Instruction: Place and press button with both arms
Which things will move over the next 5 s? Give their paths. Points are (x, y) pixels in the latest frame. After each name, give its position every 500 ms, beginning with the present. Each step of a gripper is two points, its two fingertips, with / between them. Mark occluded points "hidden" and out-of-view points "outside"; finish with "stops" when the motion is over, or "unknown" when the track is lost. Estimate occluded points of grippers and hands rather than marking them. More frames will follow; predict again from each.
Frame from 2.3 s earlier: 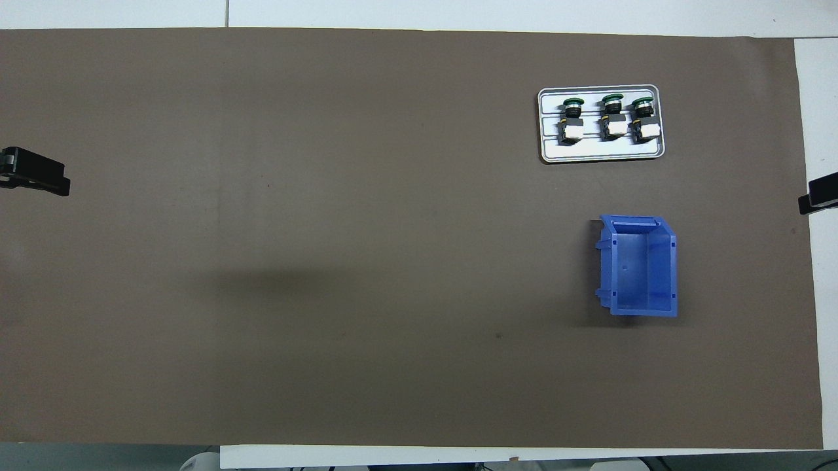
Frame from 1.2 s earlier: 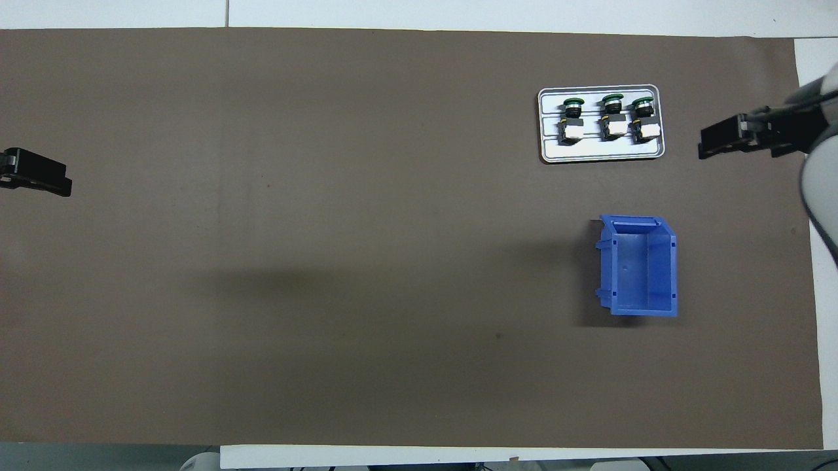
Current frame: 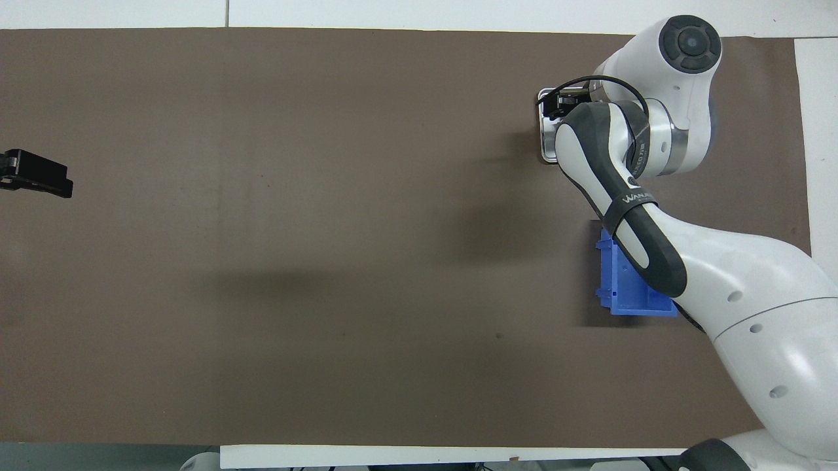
green push button: hidden (572, 120) hidden hidden hidden hidden hidden hidden hidden (409, 229) (409, 229)
robot's left gripper: (60, 188)/outside (60, 188)/outside (60, 188)/outside (60, 188)/outside (60, 188)/outside (61, 188)/outside (61, 188)/outside (60, 188)/outside (59, 189)/outside (62, 188)/outside (79, 190)/(4, 203)
robot's right gripper: (597, 116)/(551, 116) (590, 126)/(551, 129) (579, 132)/(560, 133) (548, 146)/(527, 143) (474, 196)/(455, 185) (454, 224)/(442, 207) (432, 230)/(427, 210) (405, 237)/(402, 217) (401, 239)/(398, 220) (400, 245)/(395, 210) (458, 210)/(442, 159)

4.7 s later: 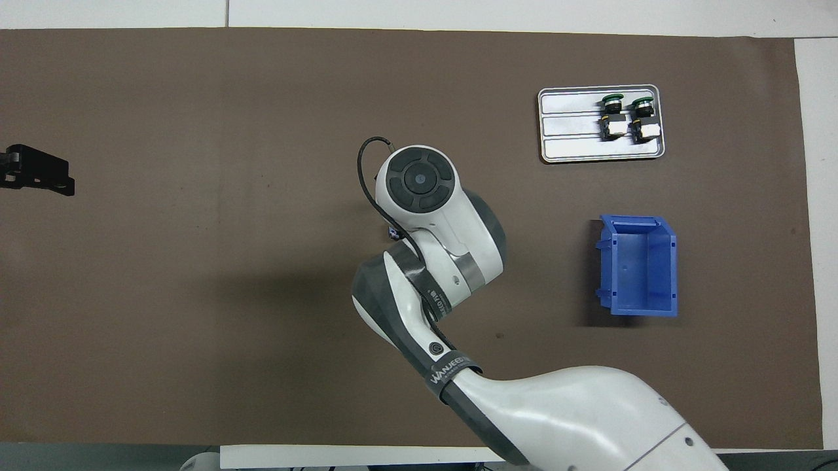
robot's left gripper: (63, 186)/outside (108, 194)/(38, 217) (201, 186)/(149, 229) (288, 165)/(261, 219) (346, 181)/(329, 233) (391, 192)/(384, 240) (404, 199)/(399, 244) (412, 199)/(411, 243) (417, 209)/(417, 245) (418, 220)/(418, 236) (413, 211)/(414, 226)
robot's right gripper: (404, 238)/(395, 190) (528, 195)/(498, 144) (735, 184)/(678, 152) outside/(783, 190) outside/(776, 198) stops

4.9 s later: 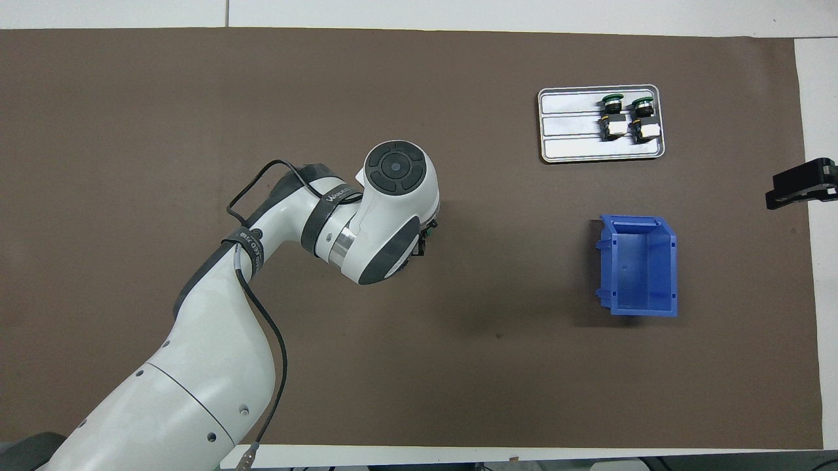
green push button: hidden hidden (401, 204) (401, 200) (393, 200) (384, 203) (381, 206) (378, 208) (380, 212) (385, 217) (391, 221)
robot's left gripper: (417, 217)/(418, 232) (404, 195)/(405, 211) (403, 200)/(403, 217) (406, 189)/(407, 206) (393, 188)/(393, 205) (387, 191)/(386, 209) (383, 189)/(383, 207) (378, 197)/(379, 214) (380, 201)/(382, 219) (386, 205)/(388, 222) (391, 207)/(393, 224)

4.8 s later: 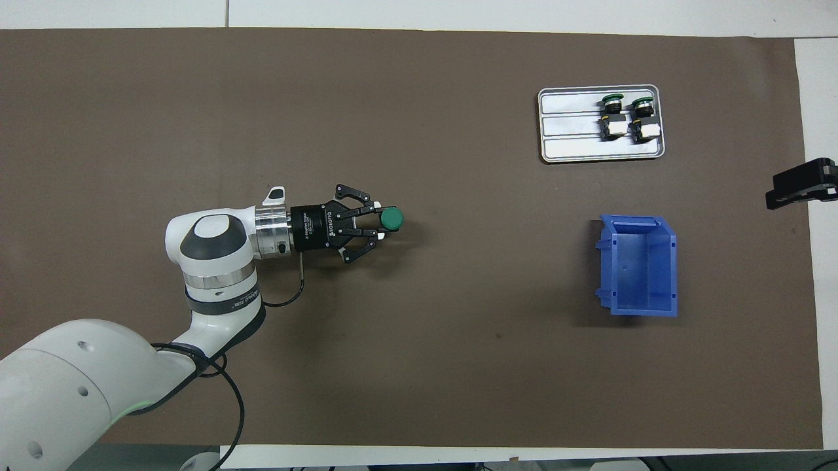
robot's left gripper: (391, 207)/(393, 224) (395, 210)/(397, 227) (397, 212)/(399, 229) (394, 208)/(397, 229) (390, 201)/(394, 230) (384, 190)/(392, 237) (376, 186)/(386, 235) (379, 191)/(386, 242) (348, 196)/(339, 247) (340, 195)/(311, 239) (346, 195)/(312, 224)
robot's right gripper: outside/(773, 201) outside/(773, 201) outside/(773, 201) outside/(773, 201) outside/(769, 201) (809, 194)/(738, 196) (737, 178)/(668, 175) (640, 172)/(576, 162) (683, 166)/(617, 155) (708, 168)/(642, 157) (707, 170)/(640, 160)

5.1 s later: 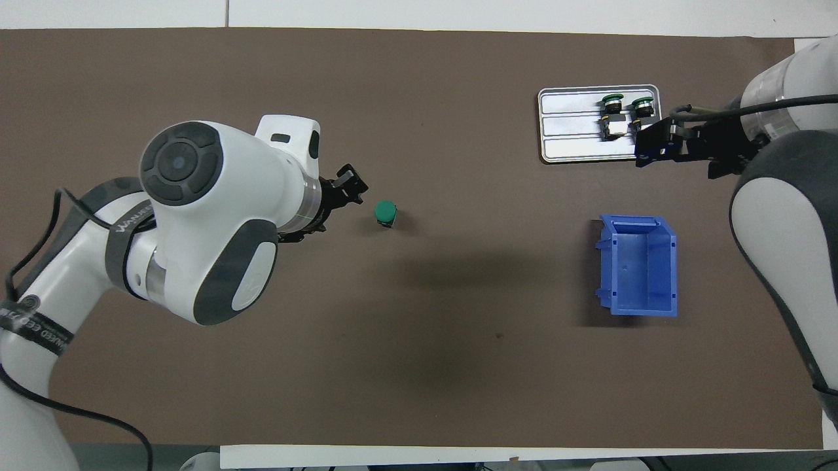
robot's left gripper: (355, 196)/(321, 222) (367, 199)/(363, 202) (380, 199)/(379, 199) (384, 204)/(384, 205) (385, 209)/(385, 209) (386, 209)/(385, 210) (381, 199)/(376, 202) (325, 163)/(286, 182) (224, 153)/(168, 171) (145, 182)/(82, 198) (114, 209)/(46, 224)
robot's right gripper: (707, 170)/(640, 160) (707, 170)/(640, 160) (707, 170)/(640, 160) (707, 170)/(640, 160) (707, 170)/(640, 160) (707, 170)/(640, 160) (707, 170)/(640, 160) (705, 171)/(638, 163) (519, 166)/(458, 147) (410, 185)/(364, 162) (409, 212)/(365, 194)

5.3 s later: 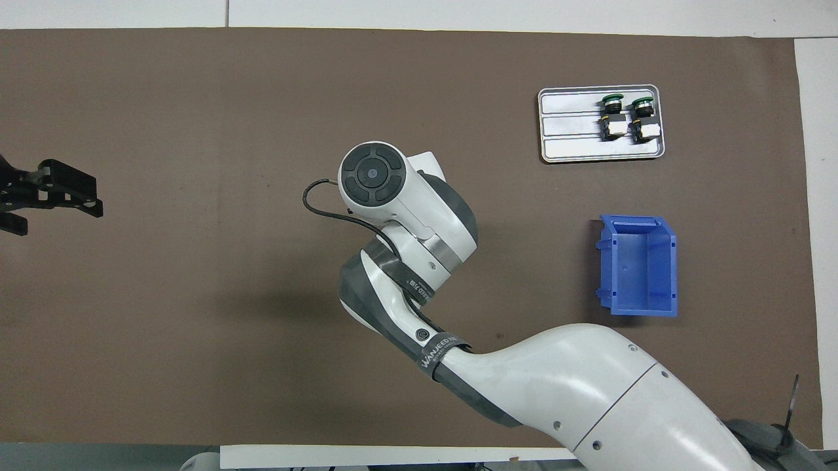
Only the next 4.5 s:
green push button: hidden hidden hidden hidden (671, 240) (654, 250) (643, 254) (640, 257) stops
robot's left gripper: (93, 209)/(21, 226) (80, 208)/(7, 226) (78, 212)/(4, 227) (50, 212)/outside (48, 197)/outside stops
robot's right gripper: (411, 220)/(367, 204) (401, 225)/(370, 215) (405, 208)/(386, 203) (550, 197)/(527, 197) (682, 249)/(660, 254) (663, 256)/(643, 261) (649, 261)/(631, 265) (645, 264)/(627, 267) (644, 265)/(626, 267) (654, 256)/(623, 261)

